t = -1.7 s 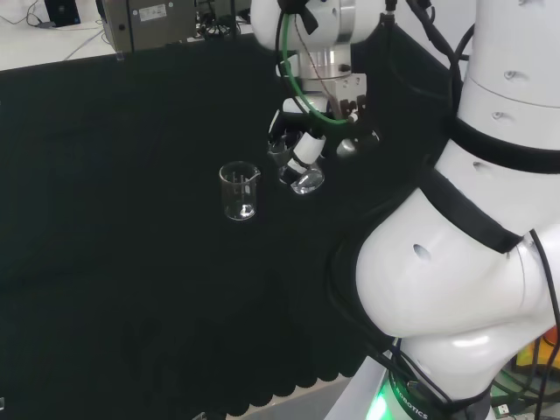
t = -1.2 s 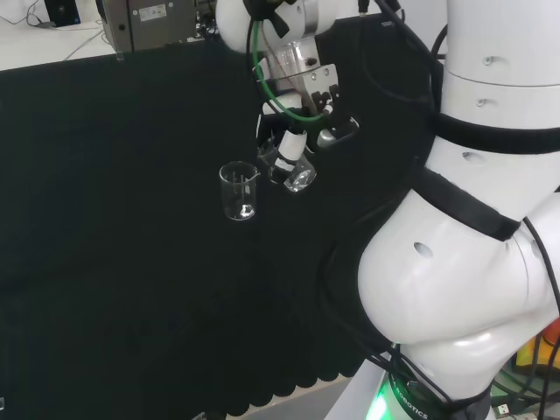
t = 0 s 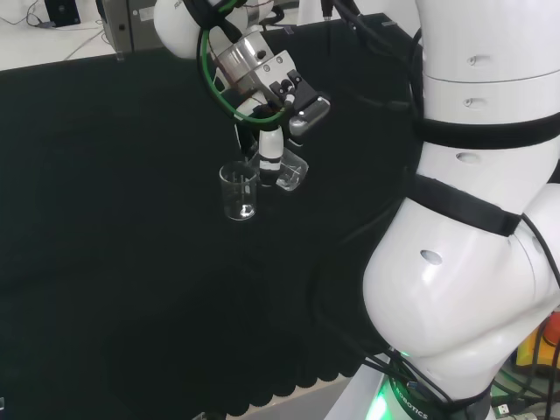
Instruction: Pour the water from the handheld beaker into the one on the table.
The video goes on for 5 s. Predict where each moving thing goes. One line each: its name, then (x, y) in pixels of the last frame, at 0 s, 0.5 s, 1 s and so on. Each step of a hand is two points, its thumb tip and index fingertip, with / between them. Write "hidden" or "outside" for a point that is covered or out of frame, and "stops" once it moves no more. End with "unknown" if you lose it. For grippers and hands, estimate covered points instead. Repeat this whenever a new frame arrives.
clear glass beaker: (278, 164) (280, 161) (281, 160) (280, 159) (280, 156) (282, 155) (284, 156) (284, 155) (281, 153) (276, 154) (272, 154)
robot's hand: (266, 174) (267, 173) (272, 167) (272, 169) (274, 167) (275, 165) (277, 166) (278, 165) (275, 163) (271, 165) (270, 165)

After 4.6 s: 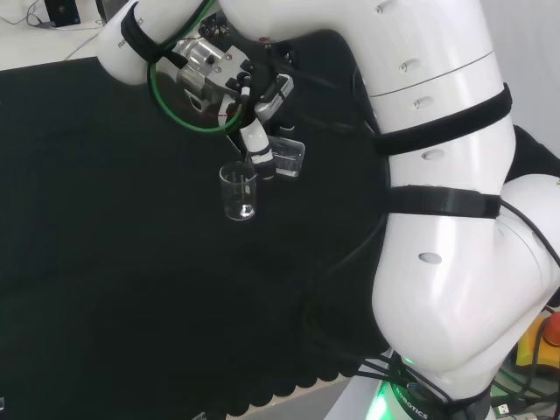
clear glass beaker: (275, 154) (272, 154) (270, 154) (268, 154) (268, 154) (268, 153) (268, 153) (266, 154) (264, 153) stops
five-fingered robot hand: (268, 175)/(243, 156) (265, 176)/(241, 157) (264, 177)/(240, 157) (262, 176)/(239, 157) (262, 177)/(239, 157) (262, 175)/(238, 157) (262, 175)/(239, 157) (260, 176)/(236, 157) (258, 175)/(235, 157) stops

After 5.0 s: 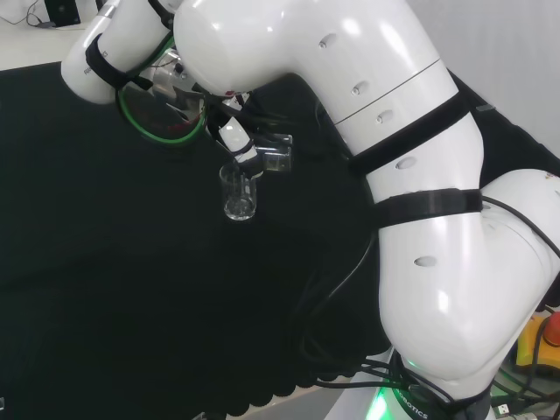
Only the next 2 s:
clear glass beaker: (262, 151) (257, 150) (258, 147) (263, 140) (267, 133)
five-fingered robot hand: (255, 173)/(232, 156) (253, 172)/(228, 155) (253, 171)/(229, 153) (254, 161)/(229, 142) (258, 153)/(235, 133)

